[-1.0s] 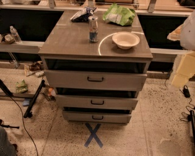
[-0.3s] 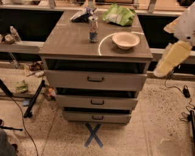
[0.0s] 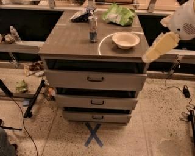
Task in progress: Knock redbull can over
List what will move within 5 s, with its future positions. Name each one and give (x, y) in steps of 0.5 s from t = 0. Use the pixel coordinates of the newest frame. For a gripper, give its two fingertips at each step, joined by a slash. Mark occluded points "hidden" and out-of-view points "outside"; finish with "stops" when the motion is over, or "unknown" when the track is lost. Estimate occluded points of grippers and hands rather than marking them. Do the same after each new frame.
silver and blue Red Bull can: (94, 29) (94, 29) (94, 29) (94, 29) (94, 29) (94, 29) (94, 29) (94, 29) (94, 29) (91, 29) (84, 30)
gripper with yellow fingers: (144, 60)/(147, 53) (128, 45)/(132, 38) (122, 37)/(126, 30) (118, 36)/(122, 30) (110, 36)/(114, 29) (99, 36)/(103, 29) (89, 35)/(93, 27) (80, 34)/(84, 26) (75, 33)/(79, 25) (75, 34)/(78, 27) (78, 34)/(80, 30)

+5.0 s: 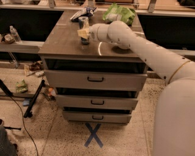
silver and blue Red Bull can: (84, 30) (86, 27) (87, 22) (87, 28) (90, 35) (93, 39) (92, 40) (92, 42) (92, 45) (92, 46) (92, 46)
gripper with yellow fingers: (78, 34)/(80, 30) (81, 31)/(82, 27) (83, 26)/(84, 23) (84, 33)/(85, 29) (89, 40)/(90, 36) (93, 45)/(93, 40) (92, 46)/(92, 41) (91, 48)/(92, 42) (91, 52)/(92, 41) (97, 46)/(98, 36) (109, 36)/(108, 29)

